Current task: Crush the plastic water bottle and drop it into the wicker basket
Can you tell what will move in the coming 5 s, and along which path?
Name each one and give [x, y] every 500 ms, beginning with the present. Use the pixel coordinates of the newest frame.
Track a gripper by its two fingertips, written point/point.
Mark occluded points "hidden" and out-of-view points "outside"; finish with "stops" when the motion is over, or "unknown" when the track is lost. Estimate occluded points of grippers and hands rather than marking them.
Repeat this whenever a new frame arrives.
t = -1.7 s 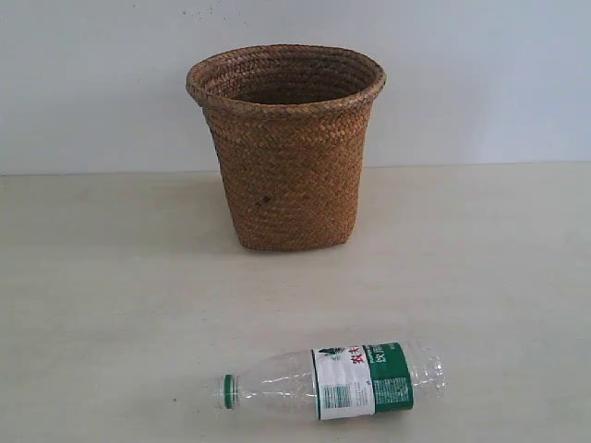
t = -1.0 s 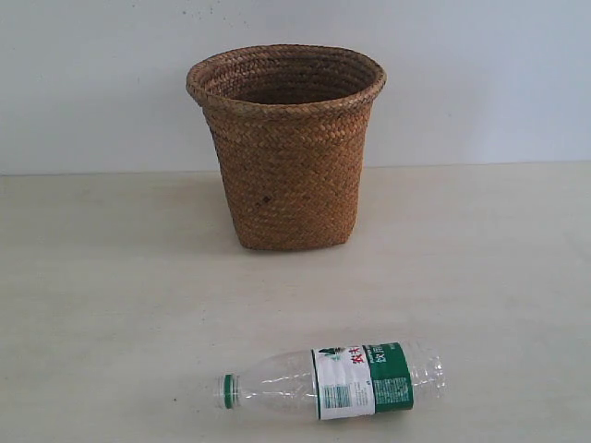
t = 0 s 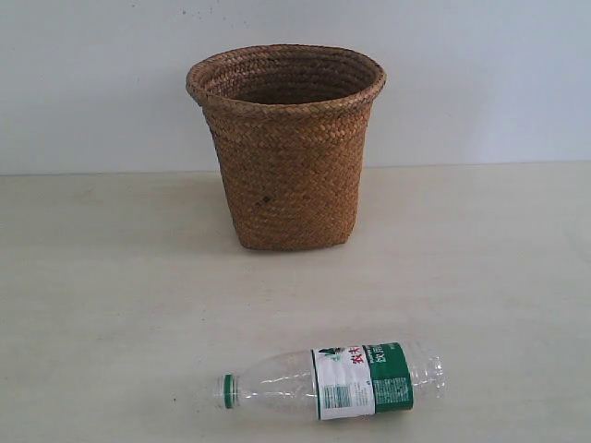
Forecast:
robot's left gripper: outside outside [112, 260]/[114, 263] [142, 285]/[147, 325] [212, 323]/[212, 369] [218, 337]/[219, 399] [232, 353]/[231, 416] [234, 356]/[234, 403] [234, 361]/[233, 398] stops

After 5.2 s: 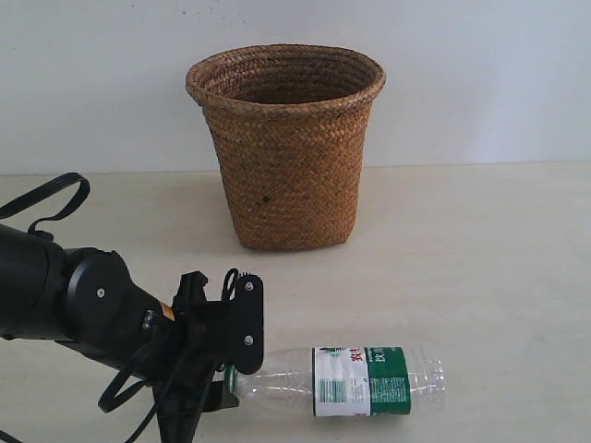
clear plastic water bottle with green and white label: [331, 381] [331, 381] [331, 384] [331, 384] [331, 380] [331, 378] [331, 374] [331, 369] [331, 368] [331, 372] [331, 373]
robot's right gripper: outside outside outside outside [449, 243]/[450, 243] [394, 331]/[395, 331] [382, 371]/[383, 371] [383, 378]/[384, 378] [383, 380]/[384, 380] [375, 338]/[376, 338] [344, 352]/[345, 352]

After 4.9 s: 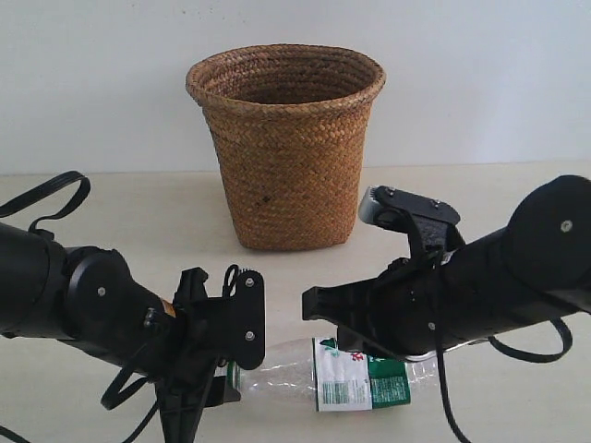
clear plastic water bottle with green and white label: [331, 373] [331, 372] [331, 371] [331, 371] [331, 371] [331, 311] [331, 252] [331, 261] [330, 236] [331, 252] [329, 251]
robot's left gripper: [235, 359]/[234, 396] [235, 359]/[234, 396] [236, 355]/[235, 392] [236, 354]/[236, 390] [235, 358]/[235, 395] [237, 337]/[239, 373] [225, 258]/[233, 295] [222, 227]/[227, 264] [212, 218]/[218, 257] [208, 259]/[208, 301] [208, 241]/[211, 281]
robot's right gripper: [341, 337]/[343, 337] [348, 365]/[349, 365] [350, 378]/[352, 378] [350, 376]/[351, 376] [371, 260]/[372, 260] [500, 228]/[501, 228] [520, 275]/[521, 275] stops

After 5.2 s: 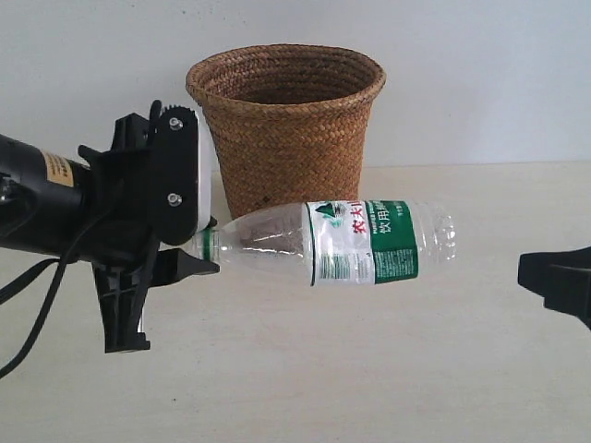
clear plastic water bottle with green and white label: [327, 243] [331, 238] [325, 140] [319, 42] [331, 251] hidden hidden hidden hidden hidden hidden
robot's left gripper: [210, 226]/[211, 266] [215, 221]/[216, 260] [229, 314]/[227, 358] [201, 45]/[214, 83] [220, 234]/[222, 266] outside [164, 45]/[190, 82] [220, 196]/[222, 198] [273, 346]/[276, 350] [291, 327]/[294, 332] [292, 323]/[295, 328]
robot's right gripper: [520, 269]/[521, 269] [587, 200]/[588, 200] [586, 222]/[588, 222] [582, 232]/[584, 232] [583, 230]/[585, 230] [583, 230]/[585, 230] [583, 230]/[584, 230] [585, 224]/[587, 225] outside outside outside

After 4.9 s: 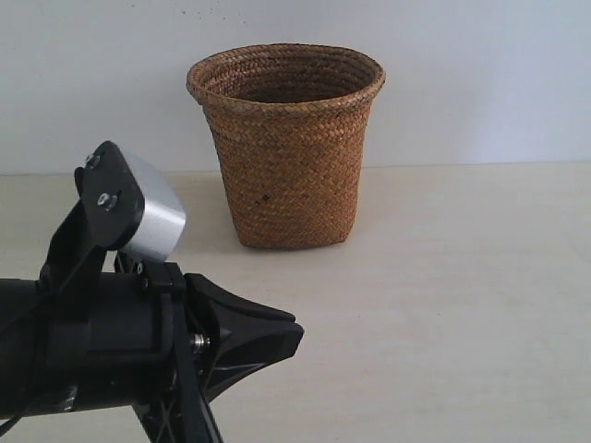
robot's left gripper: [292, 324]/[295, 328] [267, 281]/[270, 285] outside outside outside outside outside outside stops

